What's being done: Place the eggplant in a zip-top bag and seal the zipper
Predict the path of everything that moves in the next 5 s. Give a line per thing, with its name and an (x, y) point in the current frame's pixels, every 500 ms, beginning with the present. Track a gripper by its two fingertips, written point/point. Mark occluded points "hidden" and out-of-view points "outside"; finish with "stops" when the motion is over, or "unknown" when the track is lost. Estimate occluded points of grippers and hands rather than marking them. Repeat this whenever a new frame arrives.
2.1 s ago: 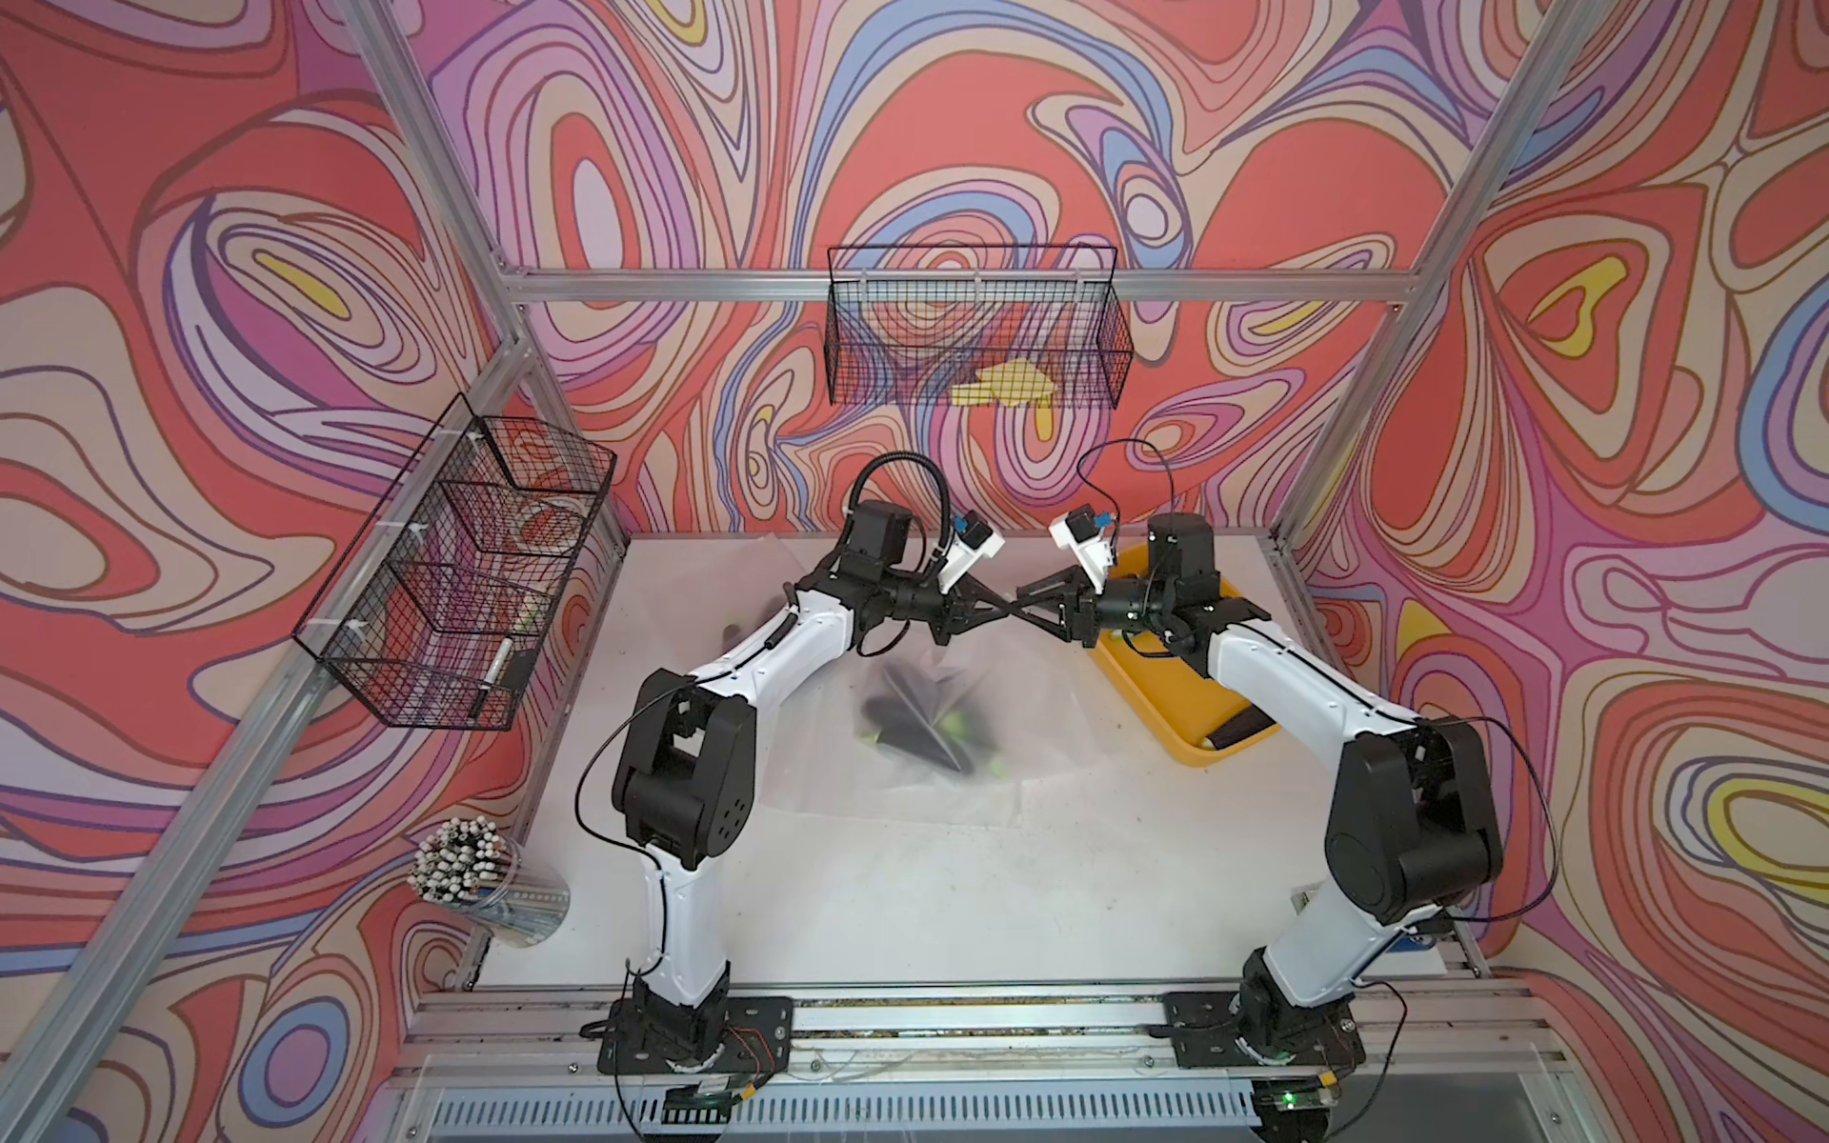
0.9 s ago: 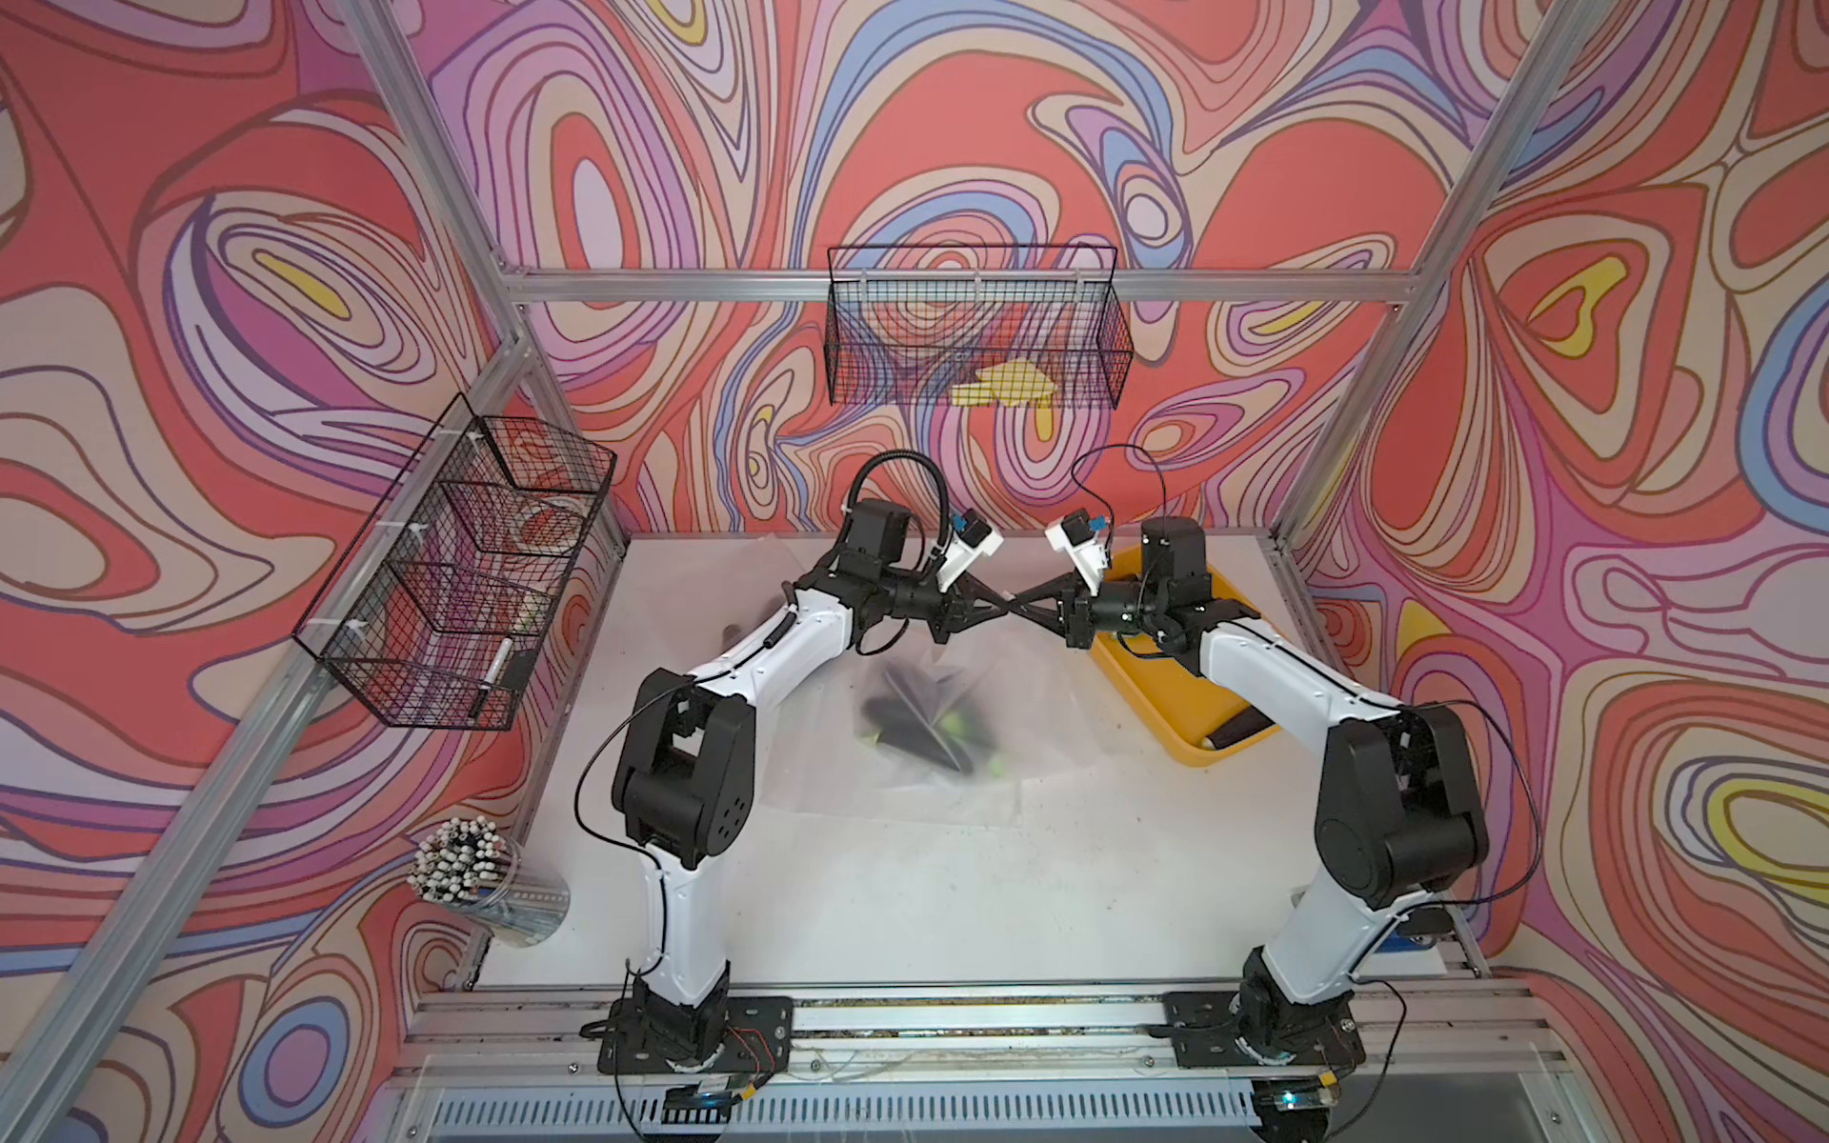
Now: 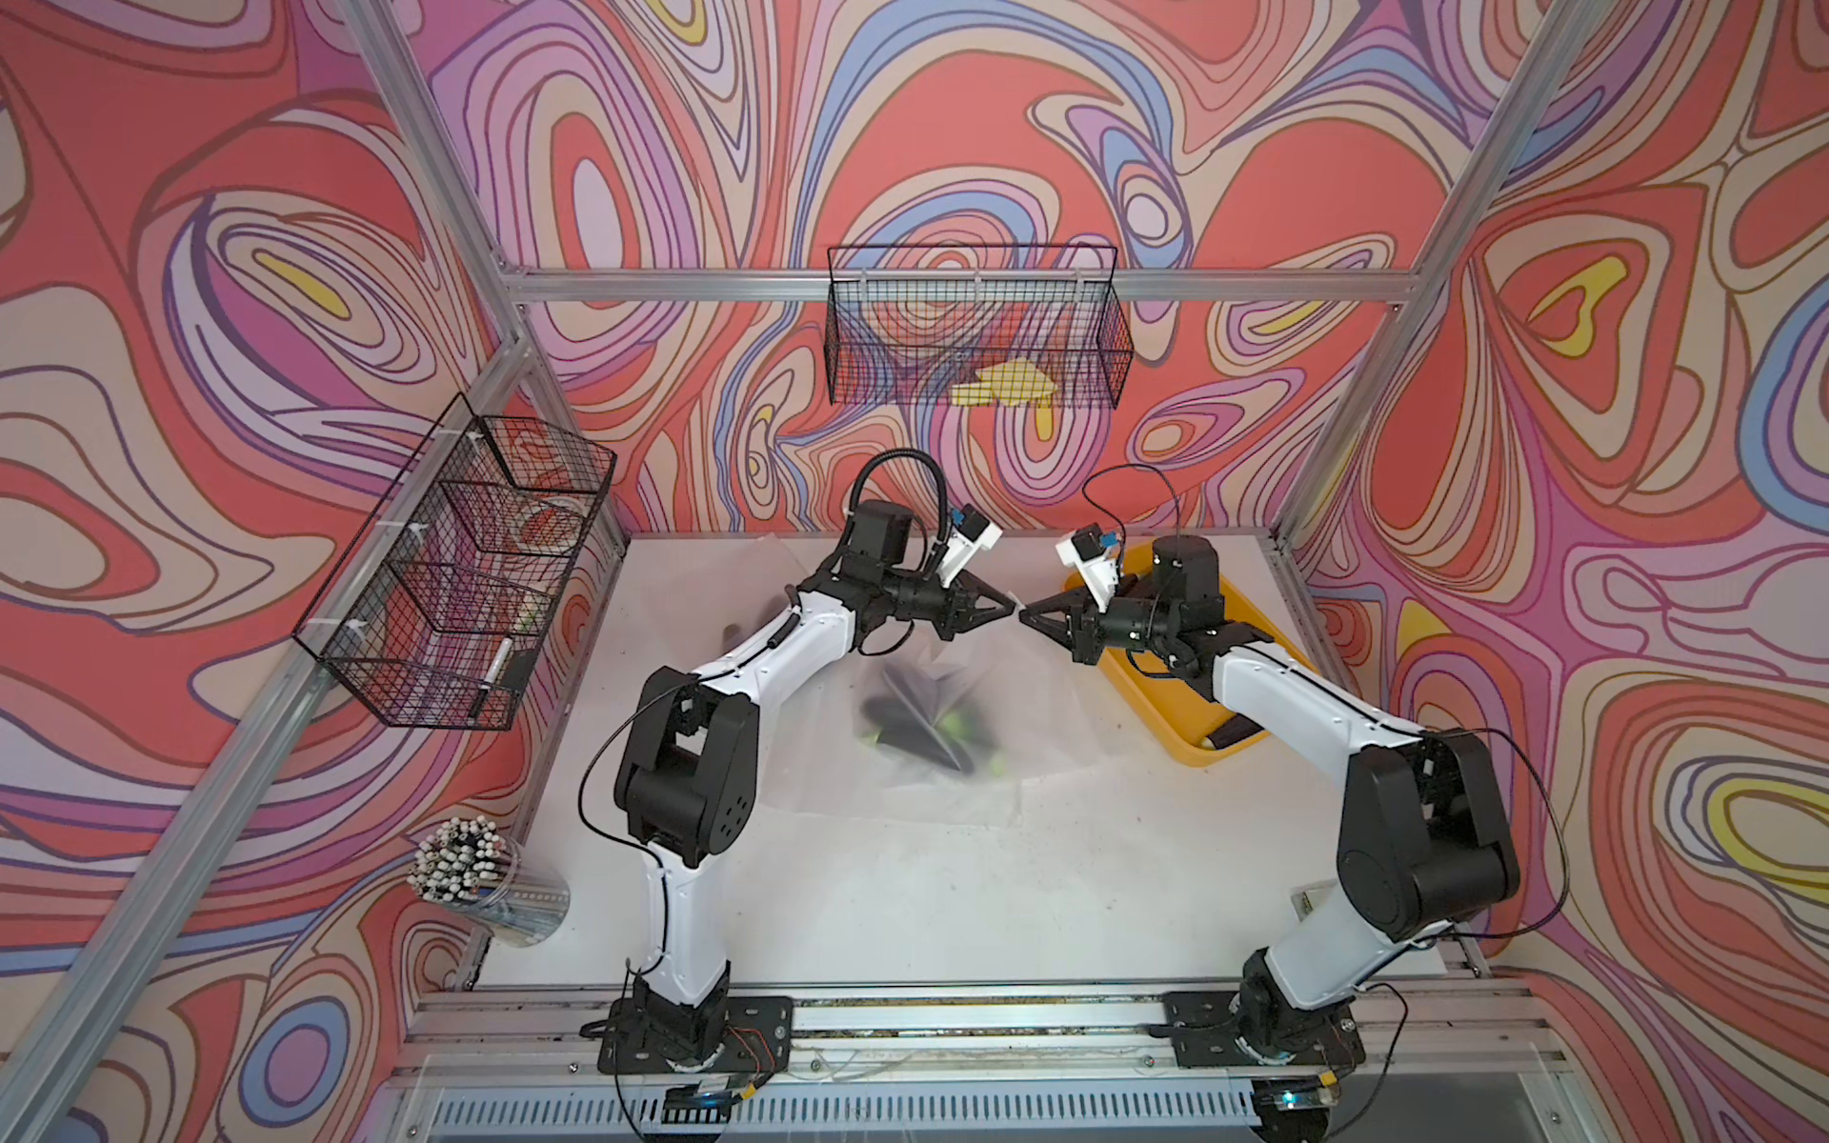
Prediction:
zip-top bag filled with several eggplants: (966, 703) (959, 694) (943, 682) (932, 674) (932, 674) (934, 674) (934, 674) (934, 674) (934, 674) (930, 658) (936, 597)
robot's left gripper: (1012, 606)/(1012, 606) (986, 585)/(986, 585) (955, 566)/(955, 566) (934, 557)/(934, 557) (934, 557)/(934, 557) (936, 557)/(936, 557) (936, 557)/(936, 557) (936, 557)/(936, 557) (936, 557)/(936, 557) (931, 548)/(931, 548) (917, 494)/(917, 494)
robot's right gripper: (1022, 617)/(1023, 615) (1030, 634)/(1032, 633) (1043, 649)/(1045, 648) (1050, 663)/(1052, 662) (1052, 661)/(1054, 660) (1057, 664)/(1059, 663) (1058, 666)/(1060, 665) (1059, 666)/(1061, 666) (1060, 667)/(1062, 666) (1051, 637)/(1064, 633) (1048, 600)/(1064, 596)

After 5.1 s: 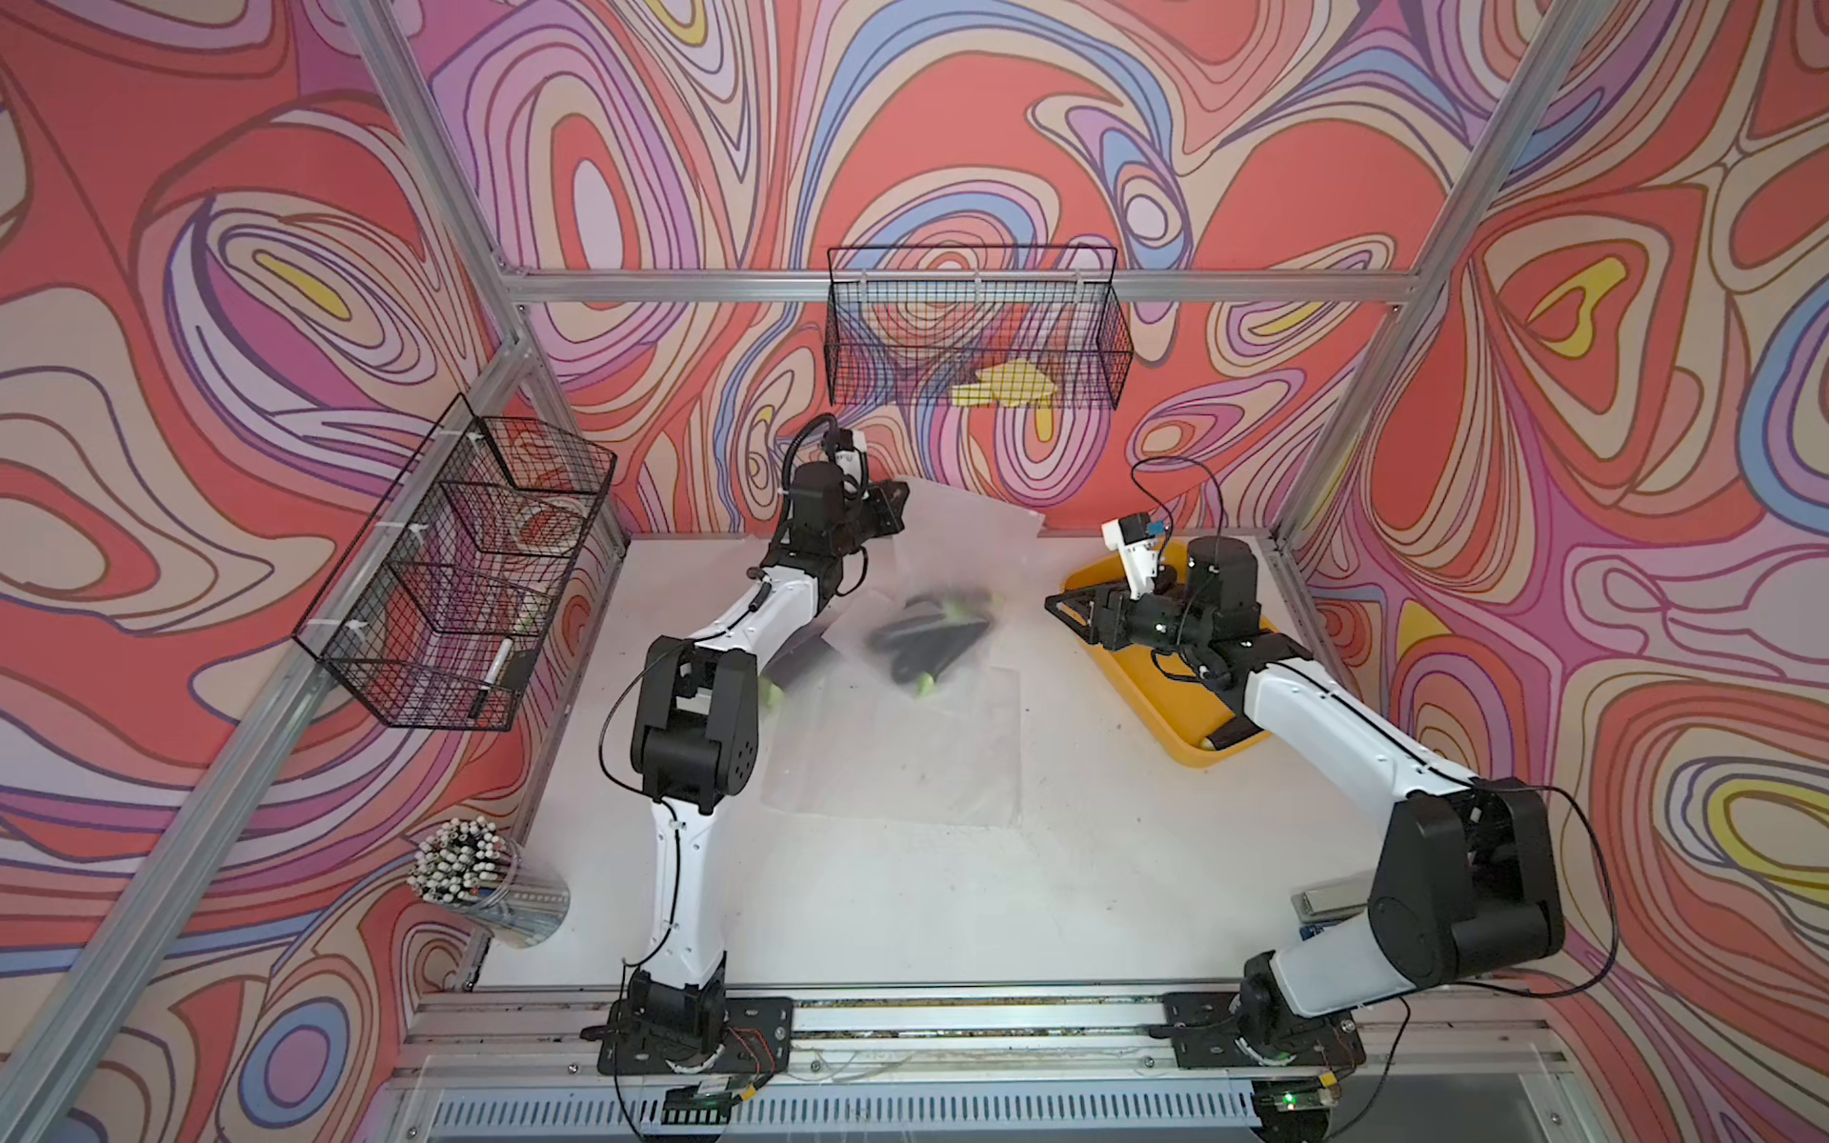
zip-top bag filled with several eggplants: (937, 589) (897, 574) stops
robot's left gripper: (907, 486)/(907, 486) (823, 513)/(823, 513) (780, 559)/(799, 547) (871, 507)/(919, 507) (1003, 752)/(1051, 766) (985, 776)/(1031, 786) (1014, 787)/(1015, 787) (1065, 772)/(1065, 772) stops
robot's right gripper: (1048, 601)/(1063, 597) (1004, 625)/(1019, 619) (988, 633)/(1003, 628) (1073, 647)/(1099, 653) (1156, 653)/(1190, 666) (1168, 651)/(1202, 666) (1166, 653)/(1199, 667) (1134, 688)/(1161, 699) (1045, 744)/(1064, 754) (1060, 754)/(1068, 759) (1065, 741)/(1076, 749)

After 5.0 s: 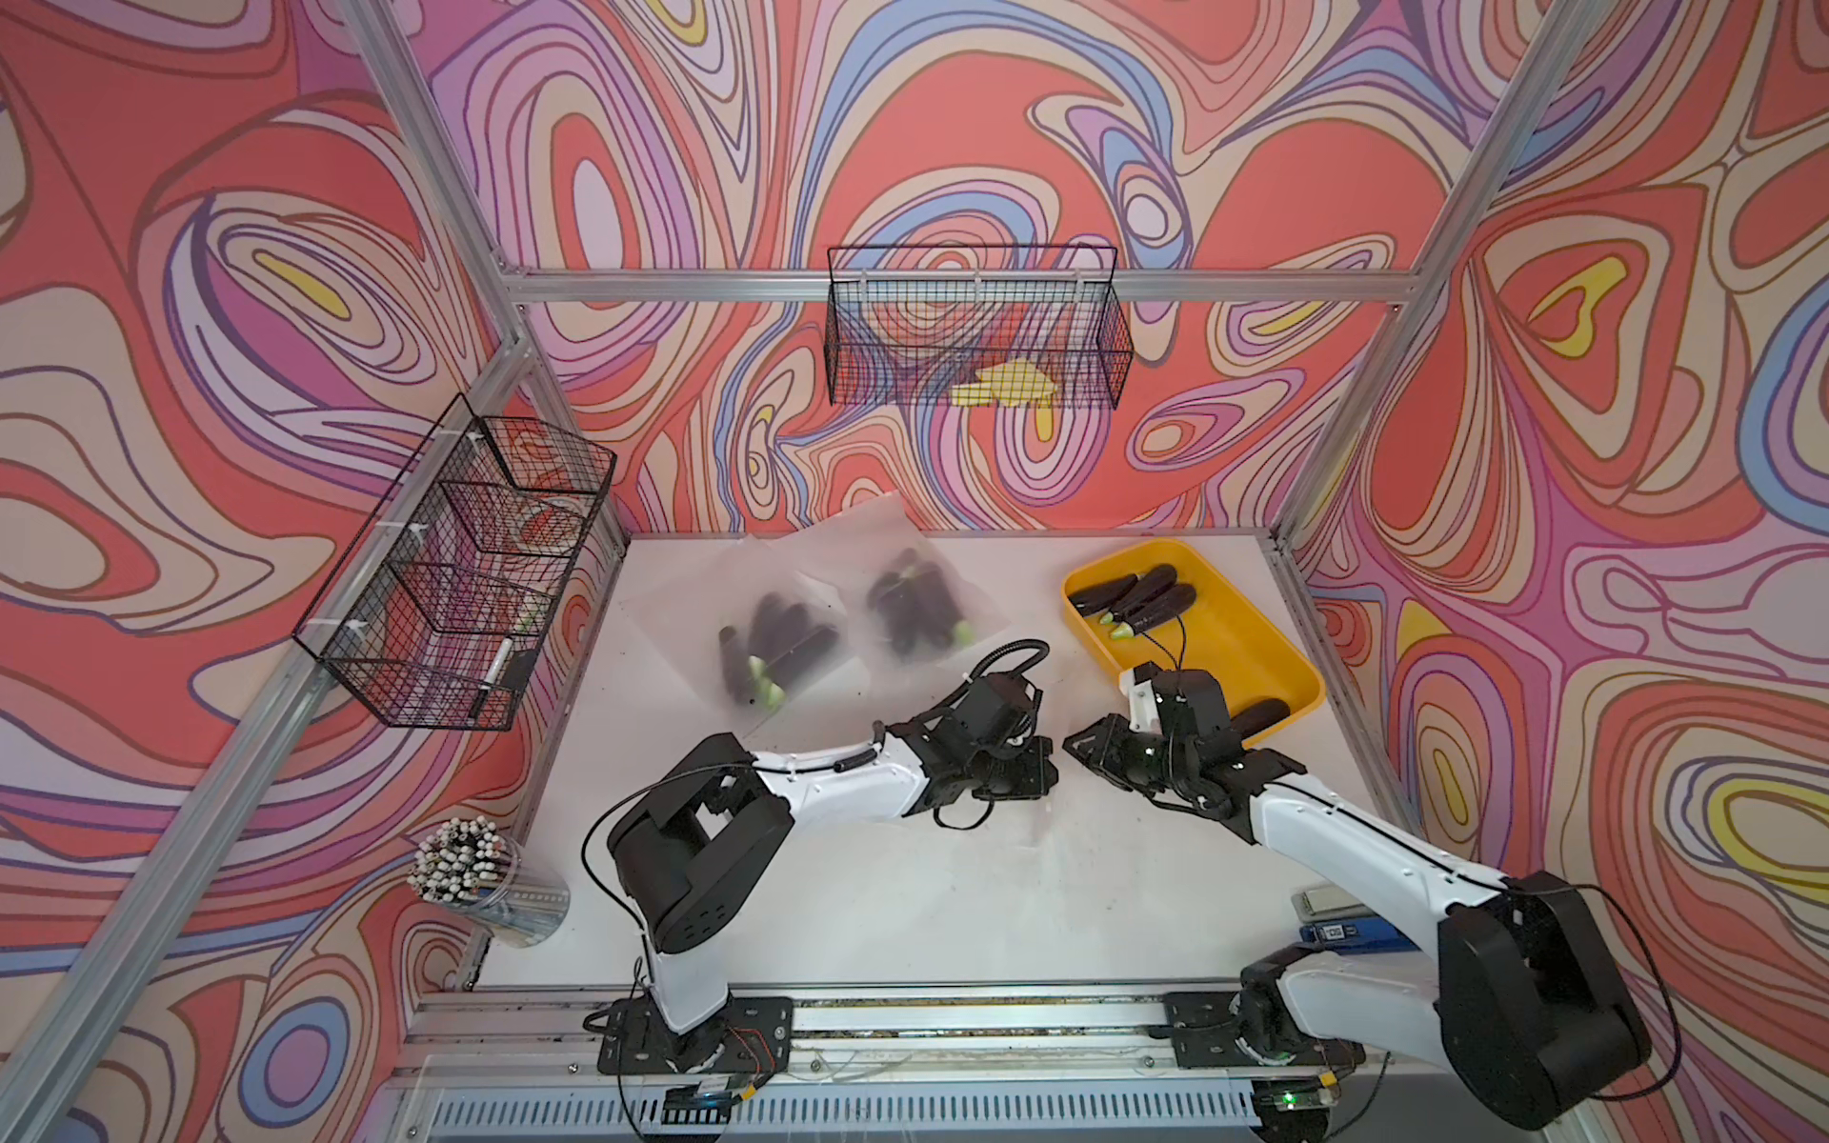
robot's left gripper: (1056, 777)/(1056, 777) (1056, 778)/(1057, 778) (1056, 781)/(1057, 781) (1045, 782)/(1061, 781) (1051, 762)/(1068, 762) (1045, 757)/(1061, 757) (1035, 766)/(1053, 767) (1041, 762)/(1041, 762) (1017, 758)/(1017, 758) stops
robot's right gripper: (1064, 744)/(1076, 751) (1059, 742)/(1068, 747) (1062, 751)/(1065, 753) (1063, 755)/(1064, 755) (1061, 759)/(1061, 759) (1061, 764)/(1061, 764) (1061, 761)/(1061, 761) (1066, 756)/(1066, 756) (1030, 725)/(1038, 729) (1029, 732)/(1043, 738) (1134, 565)/(1170, 593)

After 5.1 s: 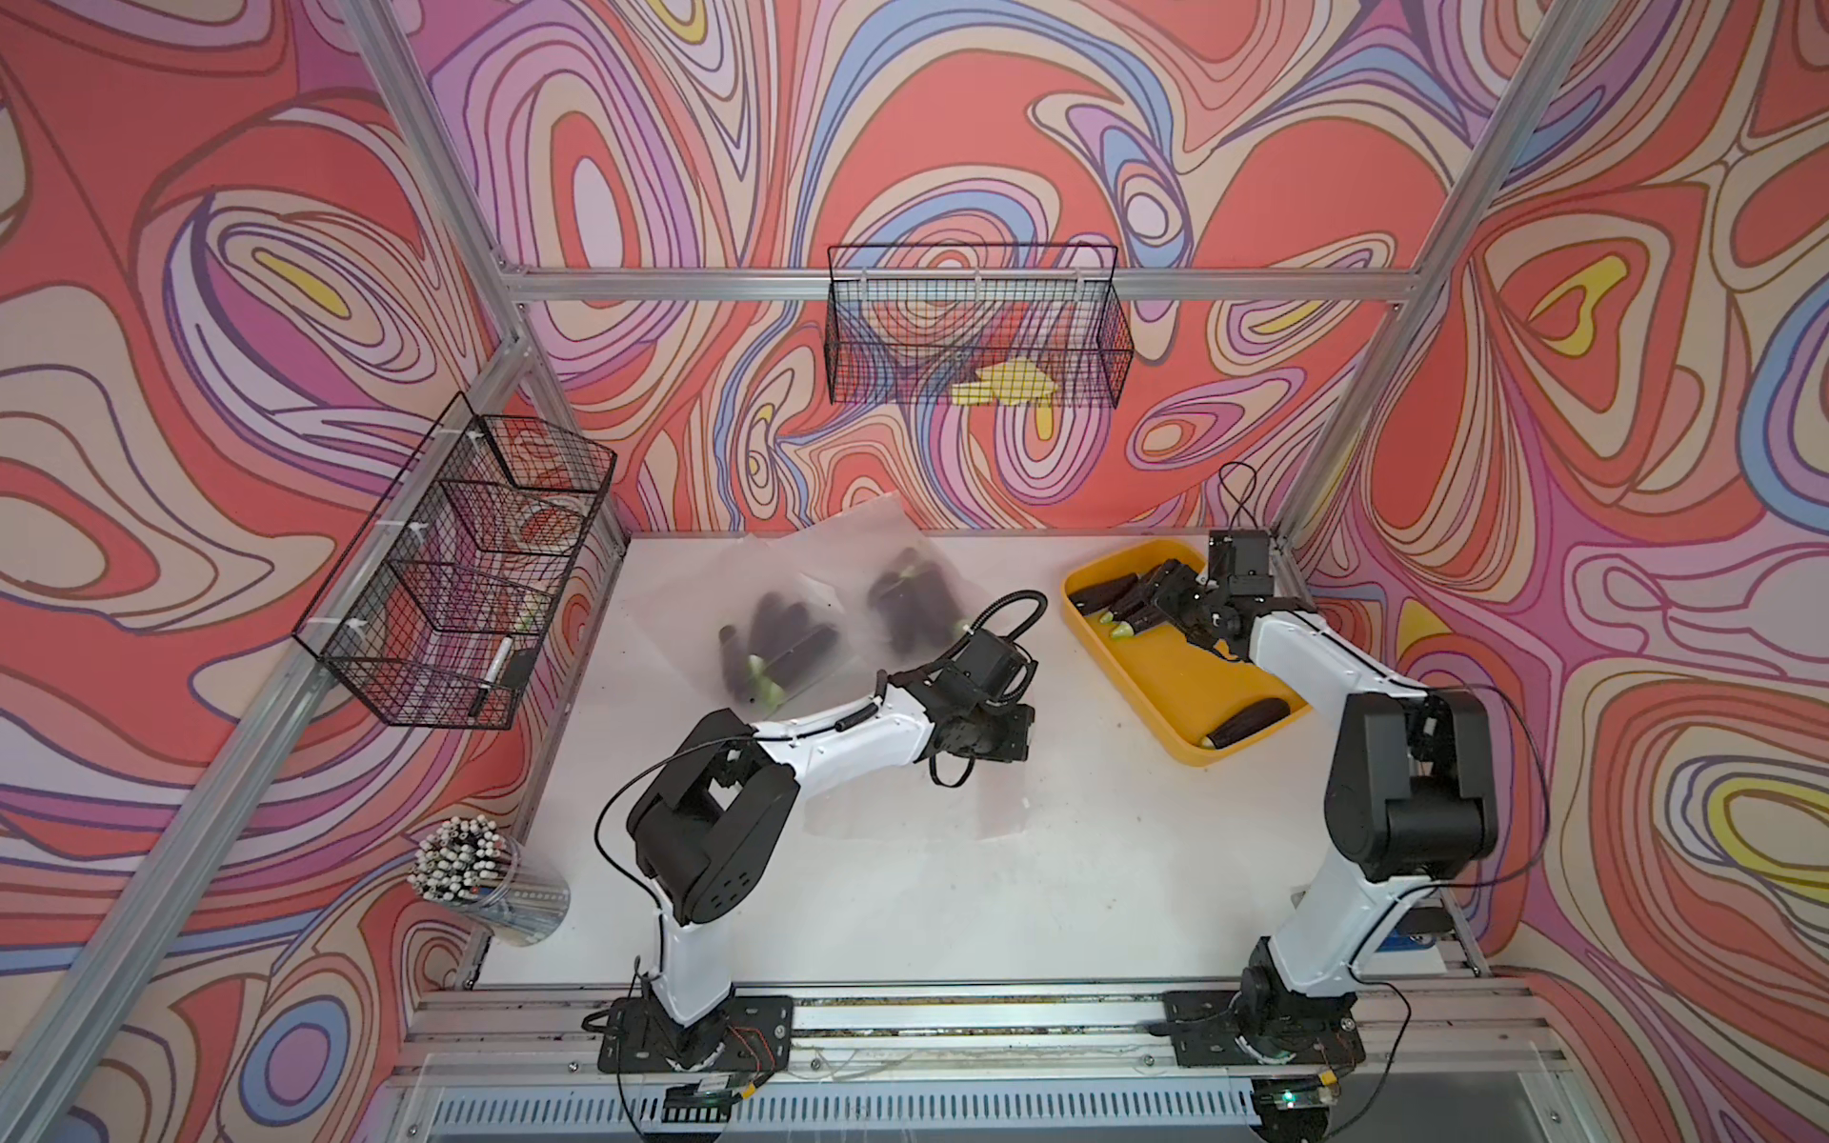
dark purple eggplant: (1157, 609) (1159, 610) (1164, 610) (1156, 606) (1067, 622) (1053, 666) (1049, 682) (1045, 706) (1027, 715) (1003, 703) (966, 752)
robot's left gripper: (1021, 743)/(1021, 743) (1035, 722)/(1035, 722) (1040, 729)/(1040, 729) (1036, 742)/(1036, 742) (1043, 739)/(1043, 739) (1041, 736)/(1041, 736) (1036, 731)/(1036, 731) (1036, 708)/(1036, 708) (1032, 710)/(1032, 710) (1011, 706)/(1011, 706) (1023, 729)/(1023, 729)
robot's right gripper: (1144, 583)/(1179, 612) (1149, 601)/(1180, 632) (1157, 608)/(1173, 625) (1166, 587)/(1184, 601) (1048, 619)/(1065, 622) (1037, 662)/(1054, 663) (1034, 676)/(1054, 676) (1032, 712)/(1052, 714) (1016, 727)/(1036, 730) (1000, 697)/(1037, 711) (1087, 593)/(1125, 611)

